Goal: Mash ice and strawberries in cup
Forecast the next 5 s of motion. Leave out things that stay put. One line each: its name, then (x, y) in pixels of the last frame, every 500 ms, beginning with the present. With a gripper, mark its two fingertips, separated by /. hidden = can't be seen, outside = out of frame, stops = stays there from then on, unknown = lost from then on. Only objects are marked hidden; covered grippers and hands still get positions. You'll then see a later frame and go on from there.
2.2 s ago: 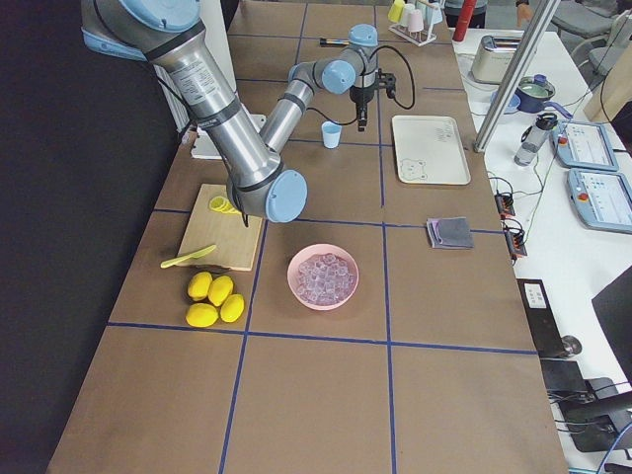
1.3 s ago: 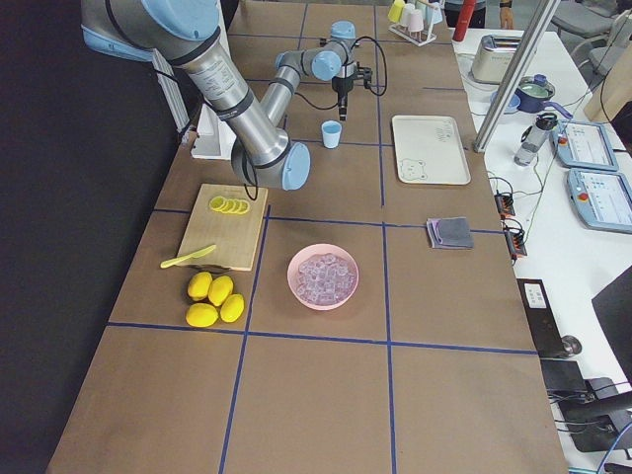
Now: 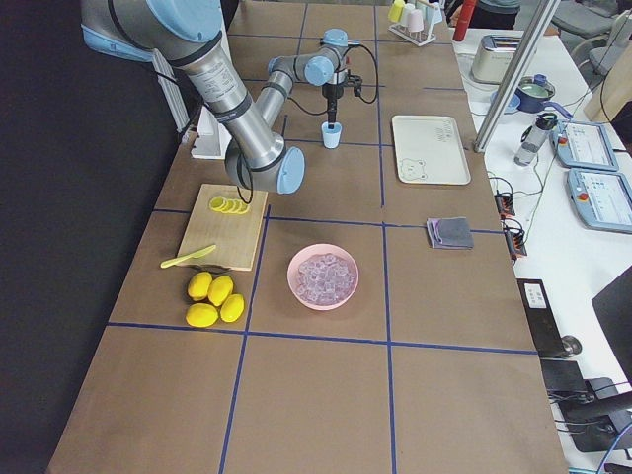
robot's left gripper: outside outside outside outside outside outside outside/(352, 1) (351, 16)/(348, 23) (346, 34)/(343, 42) (343, 50)/(340, 58) (345, 57)/(343, 64)
robot's right gripper: (330, 118)/(331, 129) (362, 116)/(362, 131) (396, 147)/(401, 166) (407, 198)/(417, 222) (394, 249)/(405, 278) (371, 290)/(377, 324) (365, 297)/(368, 332) stops

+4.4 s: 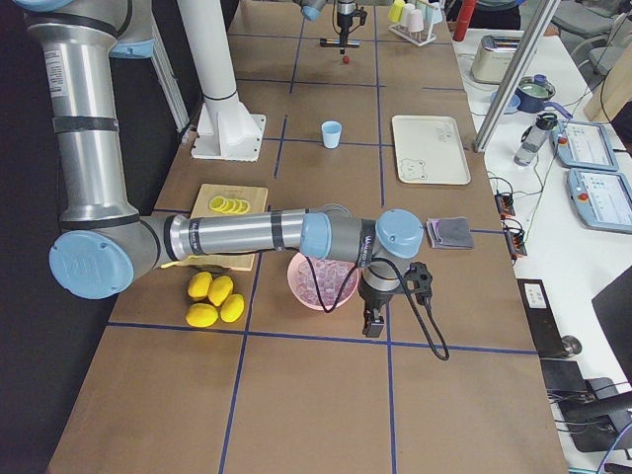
red strawberry: (346, 59) (346, 59) (346, 59) (347, 59) (353, 56) (360, 53) (352, 79) (344, 107) (332, 117) hidden hidden
robot's left gripper: (344, 47)/(341, 55) (345, 55)/(342, 63) (345, 58)/(343, 65) (344, 60)/(343, 64) (351, 57)/(349, 60) (362, 57)/(362, 60) (351, 81)/(352, 85) (343, 105)/(343, 109) (328, 118)/(329, 123) (324, 121)/(324, 126) (325, 115)/(327, 126)

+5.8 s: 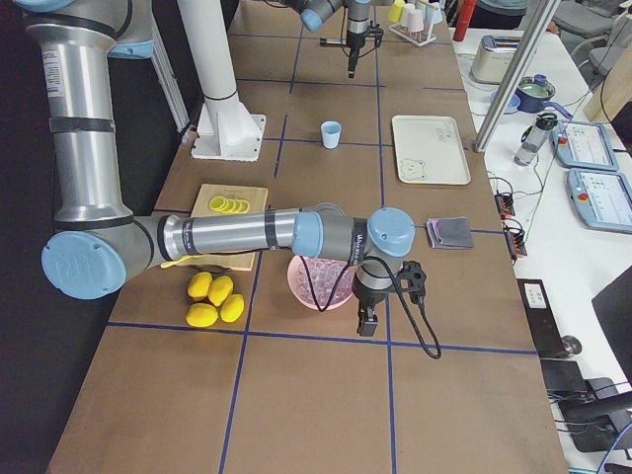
metal muddler with black tip: (340, 42) (340, 42) (340, 42) (340, 42) (340, 42) (340, 42) (340, 42) (340, 42) (343, 41) (358, 41) (373, 41)
robot's left gripper: (352, 70)/(349, 82) (367, 31)/(364, 42) (363, 15)/(359, 24) (361, 22)/(357, 31) (360, 30)/(358, 38) (357, 35)/(356, 43) (352, 40)/(350, 48) (351, 43)/(350, 49) (352, 46)/(352, 48) (368, 43)/(366, 45) (394, 40)/(390, 42)

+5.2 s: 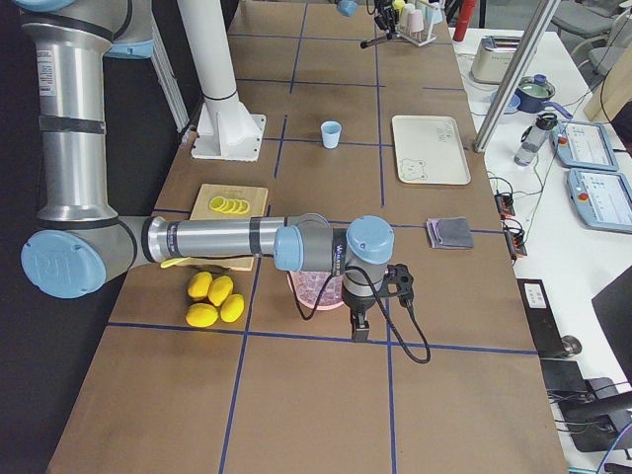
metal muddler with black tip: (379, 40) (385, 53) (382, 57) (380, 60) (380, 61) (379, 62) (376, 66) (367, 74) (358, 83) (349, 92) (340, 99)
robot's left gripper: (398, 43)/(393, 44) (394, 52)/(387, 53) (388, 51)/(381, 52) (388, 51)/(381, 52) (387, 52)/(380, 53) (388, 52)/(380, 53) (388, 51)/(381, 53) (385, 54)/(378, 55) (370, 67)/(363, 68) (356, 80)/(348, 81) (347, 87)/(340, 88)

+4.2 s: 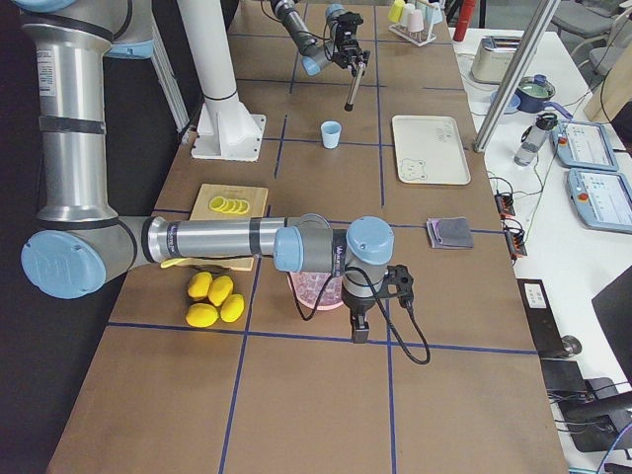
metal muddler with black tip: (354, 87) (345, 95) (339, 102) (337, 106) (337, 106) (338, 105) (339, 104) (338, 95) (337, 83) (337, 71) (342, 59)
robot's left gripper: (364, 74)/(356, 74) (351, 84)/(344, 84) (344, 90)/(337, 90) (345, 95)/(338, 95) (342, 100)/(335, 100) (340, 100)/(333, 101) (347, 91)/(340, 92) (347, 80)/(340, 81) (346, 71)/(340, 72) (351, 71)/(345, 73) (359, 62)/(354, 65)

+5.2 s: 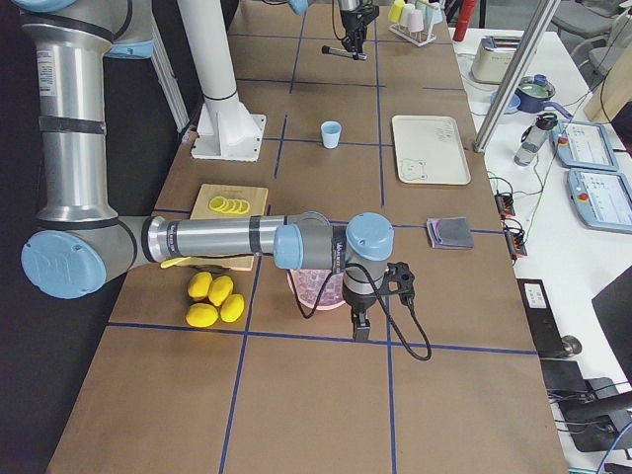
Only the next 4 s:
metal muddler with black tip: (344, 53) (344, 43) (344, 33) (343, 39) (343, 43) stops
robot's left gripper: (360, 57)/(356, 60) (366, 40)/(364, 44) (357, 37)/(356, 40) (354, 42)/(354, 46) (353, 45)/(353, 49) (355, 41)/(354, 48) (360, 10)/(357, 19) outside/(352, 1) outside/(351, 1)

